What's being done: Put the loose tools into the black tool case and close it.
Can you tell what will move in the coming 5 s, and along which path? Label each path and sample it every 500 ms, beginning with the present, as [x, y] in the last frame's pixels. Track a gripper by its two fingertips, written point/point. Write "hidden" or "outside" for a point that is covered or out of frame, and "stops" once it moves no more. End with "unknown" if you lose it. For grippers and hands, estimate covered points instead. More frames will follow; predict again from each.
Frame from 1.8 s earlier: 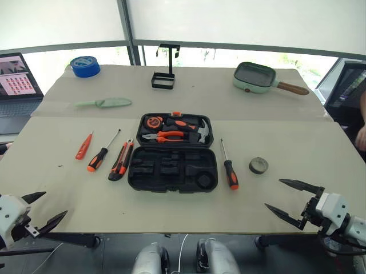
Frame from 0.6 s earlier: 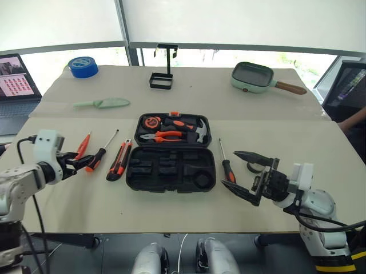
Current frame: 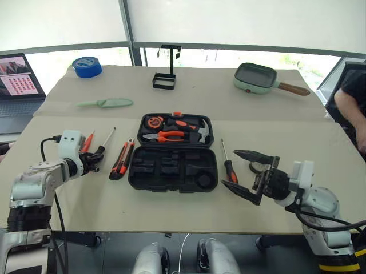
black tool case: [174, 153] [173, 153] [174, 153] [175, 151] [177, 149] [179, 149] [181, 150] [180, 150] stops
black and orange screwdriver: [102, 150] [146, 151] [172, 153] [171, 151] [170, 150] [171, 149] [174, 151] [175, 151] [172, 151] stops
left gripper: [95, 154]/[104, 156] [139, 151]/[142, 157] [165, 150]/[166, 158] [165, 144]/[167, 154] [164, 138]/[168, 151] [162, 138]/[169, 150] [170, 144]/[174, 151] [160, 144]/[164, 157] [139, 150]/[144, 175] [142, 154]/[147, 181] [149, 153]/[153, 181]
right gripper: [233, 151]/[220, 180] [244, 145]/[231, 174] [249, 143]/[237, 172] [249, 144]/[236, 173] [248, 144]/[235, 173] [248, 146]/[234, 173] [247, 149]/[233, 175] [266, 168]/[248, 191] [284, 182]/[261, 196] [257, 176]/[238, 185] [240, 169]/[228, 176]

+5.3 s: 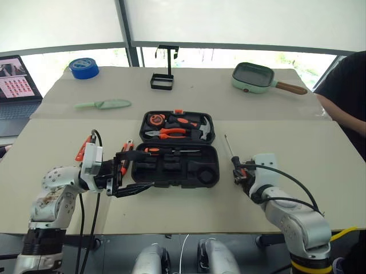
black tool case: [176, 150] [172, 150] [174, 150] [173, 150] [172, 150] [172, 150] [170, 151] [170, 150] [169, 150] [170, 150] [174, 150]
black and orange screwdriver: [170, 151] [167, 152] [168, 152] [167, 152] [166, 152] [167, 152] [165, 153] [164, 153] [163, 153] [164, 153] [169, 152]
black and orange screwdriver: [237, 162] [197, 123] [184, 144] [182, 151] [180, 158] [180, 158] [178, 159] [178, 158] [176, 158] [177, 158] [183, 158]
orange voltage tester pen: [84, 148] [80, 150] [81, 149] [80, 149] [79, 150] [80, 149] [78, 151] [77, 151] [75, 152] [77, 151] [83, 148]
orange and black utility knife: [121, 161] [118, 163] [119, 163] [118, 163] [118, 163] [118, 163] [116, 164] [115, 164] [114, 164] [115, 164] [120, 162]
left gripper: [150, 154]/[155, 183] [131, 154]/[140, 180] [124, 156]/[135, 181] [123, 159]/[135, 183] [122, 162]/[135, 185] [119, 164]/[132, 185] [111, 165]/[126, 183] [94, 162]/[113, 177] [108, 159]/[125, 177] [114, 159]/[131, 177] [114, 160]/[131, 178]
right gripper: [240, 165]/[233, 170] [208, 121]/[200, 132] [193, 133]/[191, 148] [191, 130]/[189, 144] [189, 126]/[188, 141] [177, 153]/[177, 157] [176, 152]/[176, 155] [184, 145]/[183, 148] [171, 149]/[171, 152] [167, 151]/[167, 155] [171, 152]/[171, 156]

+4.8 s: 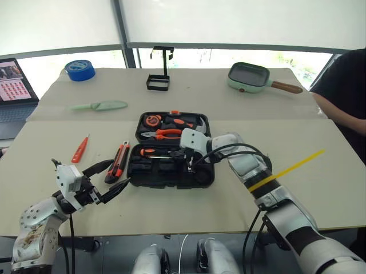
black tool case: [172, 150] [178, 150] [174, 151] [173, 151] [172, 151] [174, 150] [176, 150] [178, 149] stops
black and orange screwdriver: [166, 152] [173, 152] [168, 153] [167, 153] [166, 153] [168, 152] [171, 151] [173, 151] stops
black and orange screwdriver: [180, 158] [186, 158] [183, 159] [182, 159] [181, 159] [184, 159] [186, 158] [187, 158] stops
orange voltage tester pen: [81, 150] [87, 147] [81, 150] [78, 150] [77, 150] [100, 139] [128, 126] [159, 157] [161, 160] stops
left gripper: [114, 160]/[131, 178] [114, 160]/[130, 179] [54, 188]/[77, 194] [60, 173]/[78, 175] [82, 146]/[93, 147] [102, 135]/[110, 138] [127, 123]/[132, 129] [154, 153]/[157, 163] [158, 155]/[158, 165] [160, 154]/[159, 166] [166, 152]/[162, 167]
right gripper: [169, 152]/[169, 156] [174, 152]/[174, 156] [219, 154]/[211, 175] [222, 145]/[211, 172] [215, 134]/[202, 163] [221, 132]/[208, 162] [229, 132]/[216, 163] [236, 147]/[225, 177] [236, 153]/[226, 182] [236, 155]/[226, 184] [234, 157]/[225, 186]

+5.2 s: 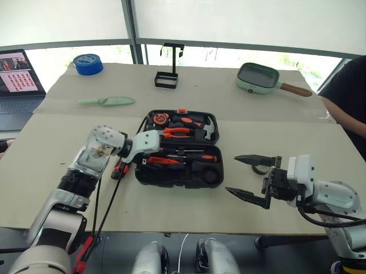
orange and black utility knife: [124, 159] [124, 159] [125, 159] [125, 159] [126, 159] [127, 159] [127, 159] [125, 158] [122, 155] [122, 148] [165, 165]
left gripper: [168, 151]/[164, 168] [163, 148]/[162, 158] [164, 158]/[163, 162] [146, 159]/[150, 163] [93, 170]/[107, 175] [40, 180]/[65, 186] [58, 176]/[81, 182] [91, 163]/[113, 168] [116, 150]/[135, 154] [120, 142]/[130, 149] [168, 158]/[167, 172]
right gripper: [234, 158]/[225, 187] [231, 159]/[223, 188] [230, 158]/[222, 186] [232, 159]/[223, 187] [237, 160]/[228, 188] [242, 162]/[233, 189] [237, 160]/[228, 187] [229, 154]/[220, 184] [223, 150]/[213, 181] [225, 153]/[216, 183] [236, 160]/[228, 190]

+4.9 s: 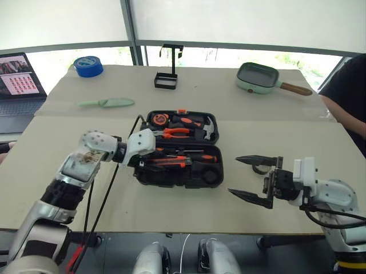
orange and black utility knife: [163, 163] [171, 174] [173, 173] [173, 173] [174, 174] [174, 174] [174, 175] [172, 176] [172, 175] [169, 176] [173, 176]
left gripper: [166, 155]/[165, 170] [174, 171]/[174, 183] [177, 170]/[176, 183] [178, 164]/[175, 182] [179, 158]/[174, 182] [177, 164]/[176, 168] [175, 171]/[174, 174] [167, 171]/[166, 174] [172, 173]/[170, 177] [166, 176]/[165, 180] [181, 171]/[180, 175]
right gripper: [235, 159]/[228, 189] [238, 164]/[232, 194] [238, 163]/[232, 193] [238, 164]/[231, 194] [237, 166]/[231, 196] [237, 167]/[231, 196] stops

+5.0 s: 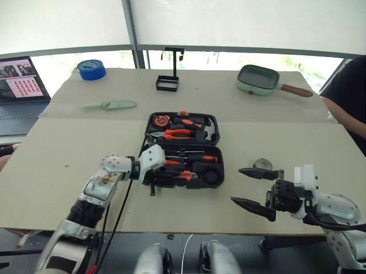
black tool case: [181, 150] [180, 150] [181, 150] [181, 150] [180, 150] [178, 150] [180, 150] [181, 150] [177, 150] [175, 151] [177, 156]
black and orange screwdriver: [176, 152] [174, 152] [175, 152] [175, 152] [175, 152] [172, 152] [174, 152] [175, 152] [172, 152] [170, 153] [170, 159]
black and orange screwdriver: [190, 158] [188, 158] [189, 158] [190, 158] [189, 158] [186, 158] [189, 158] [190, 158] [186, 158] [184, 159] [186, 165]
orange voltage tester pen: [164, 162] [162, 163] [163, 163] [163, 163] [163, 163] [160, 163] [162, 163] [163, 163] [160, 163] [157, 165] [158, 171]
orange and black utility knife: [173, 176] [171, 176] [171, 176] [172, 176] [171, 176] [169, 177] [171, 177] [171, 177] [168, 177] [166, 178] [168, 186]
black tape roll: [262, 167] [260, 166] [262, 167] [263, 167] [262, 168] [231, 164] [212, 172] [211, 176] [208, 176] [206, 176] [210, 183]
left gripper: [181, 171]/[180, 175] [127, 142]/[136, 166] [140, 154]/[145, 183] [151, 162]/[156, 192] [152, 166]/[157, 196] [151, 167]/[154, 198] [144, 170]/[149, 198] [138, 167]/[144, 191] [127, 152]/[130, 160] [134, 146]/[135, 149] [141, 153]/[142, 156]
right gripper: [238, 170]/[230, 197] [303, 191]/[283, 207] [287, 162]/[271, 182] [264, 163]/[253, 181] [258, 166]/[252, 175] [230, 163]/[225, 170] [210, 171]/[207, 180] [213, 173]/[212, 183] [223, 156]/[222, 160] [216, 145]/[214, 147] [211, 149]/[210, 152]

